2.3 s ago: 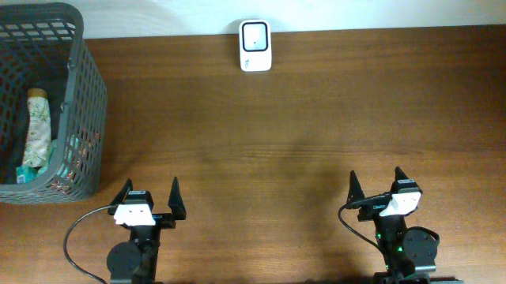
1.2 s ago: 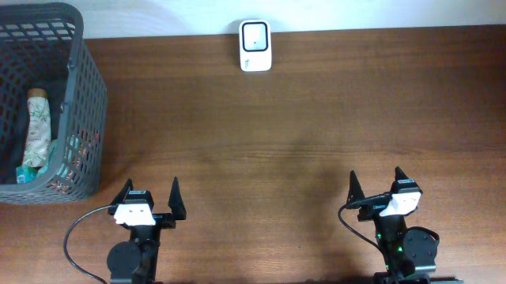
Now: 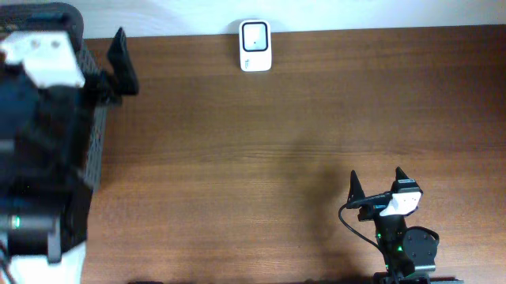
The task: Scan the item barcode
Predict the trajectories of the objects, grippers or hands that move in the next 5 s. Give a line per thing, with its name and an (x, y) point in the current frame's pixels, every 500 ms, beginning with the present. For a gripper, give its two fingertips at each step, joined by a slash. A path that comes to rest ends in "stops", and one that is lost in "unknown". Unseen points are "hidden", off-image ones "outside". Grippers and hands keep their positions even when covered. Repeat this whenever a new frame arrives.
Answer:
teal pouch: hidden (50, 157) (50, 157) (50, 157) (50, 157) hidden (43, 118) (50, 27) (189, 70) (242, 108) (247, 114)
left gripper: (20, 28)/(121, 28) outside outside (26, 95)/(50, 93) (34, 128)/(57, 126) (42, 152)/(56, 150) (37, 123)/(49, 121) (35, 24)/(48, 21) (179, 66)/(195, 64) (232, 102)/(251, 101) outside

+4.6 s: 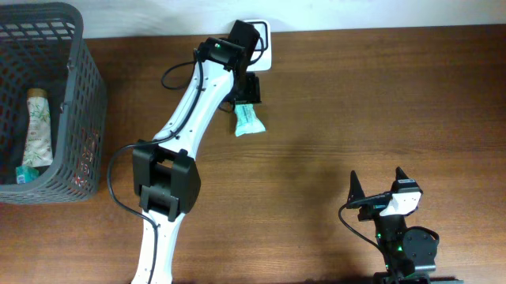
teal pouch: (247, 114) (247, 114) (247, 114) (247, 114) (247, 114) (247, 114) (247, 114) (247, 114) (247, 114) (251, 118) (260, 126)
white tube with gold cap: (37, 128) (37, 128) (37, 128) (37, 128) (25, 90) (63, 67) (186, 84) (272, 110) (289, 130) stops
left gripper: (236, 107)/(255, 106) outside outside (28, 128)/(54, 125) (15, 96)/(34, 90) (54, 77)/(69, 71) (181, 96)/(197, 91) (268, 119)/(285, 117) (252, 115)/(272, 113) (228, 102)/(248, 99) (248, 115)/(268, 114)

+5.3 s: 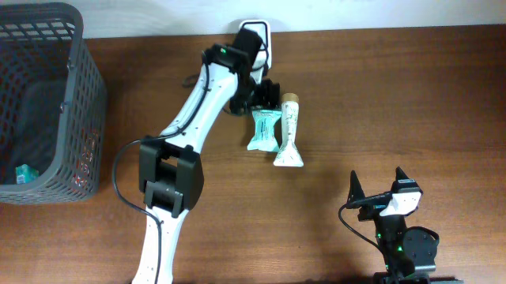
red snack bar: (85, 162) (85, 162) (85, 162) (85, 162) (82, 168) (124, 160) (178, 147) (232, 135) (246, 137) (250, 142) (250, 142)
left gripper: (248, 105)/(276, 103) (150, 124)/(176, 120) (51, 143)/(77, 137) (40, 160)/(60, 155) (59, 160)/(72, 157) (109, 150)/(121, 149) (167, 138)/(180, 137) (224, 126)/(239, 125) (185, 71)/(202, 70) (123, 6)/(142, 3) outside

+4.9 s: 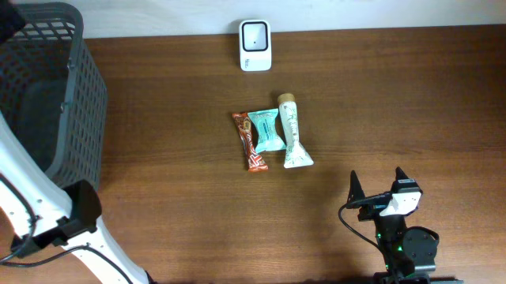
small teal box: hidden hidden hidden hidden hidden (227, 106) (226, 125) (226, 133) stops
left gripper: outside outside outside (22, 174)/(41, 167) outside (219, 104)/(235, 103) (217, 112)/(241, 113) (154, 52)/(176, 50) (115, 12)/(134, 9) stops
right gripper: (353, 170)/(398, 167) (353, 170)/(398, 167) (353, 170)/(398, 167) (353, 170)/(398, 167) (353, 170)/(398, 167) (353, 170)/(398, 167) (353, 170)/(398, 167) (352, 168)/(397, 164) (340, 151)/(379, 153) (318, 122)/(347, 137) (297, 121)/(321, 127)

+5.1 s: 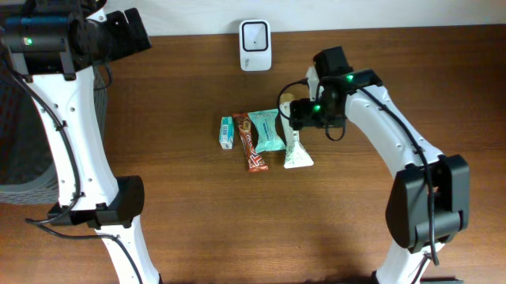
teal pouch: (266, 130) (266, 130) (266, 130) (266, 130) (266, 130) (266, 130) (269, 130) (272, 130) (275, 130) (298, 126) (316, 124)
white tube with gold cap: (293, 131) (294, 130) (278, 74) (307, 53) (393, 88) (479, 123) (497, 130) stops
right gripper: (292, 124)/(315, 125) (284, 133)/(303, 131) (270, 85)/(286, 84) (301, 64)/(315, 65) (390, 89)/(401, 95) (479, 113)/(487, 125) (432, 122)/(442, 130) (351, 126)/(364, 128) (270, 130)/(285, 127) (284, 116)/(304, 116) (298, 113)/(319, 113)

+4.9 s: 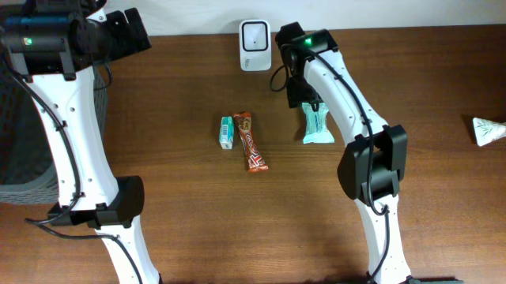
teal pouch: (317, 123) (296, 117) (265, 77) (267, 34) (283, 33) (475, 98) hidden (487, 75) stops
red snack bar: (250, 142) (250, 142) (250, 142) (250, 142) (250, 142) (250, 142) (250, 142) (250, 142) (250, 142) (252, 117) (254, 92)
right gripper: (296, 105)/(319, 106) (285, 119)/(302, 117) (258, 80)/(273, 79) (261, 42)/(275, 41) (277, 41)/(290, 39) (471, 93)/(482, 96) (457, 104)/(479, 110) (286, 107)/(318, 111) (244, 129)/(266, 127) (246, 111)/(261, 110) (248, 92)/(259, 92)

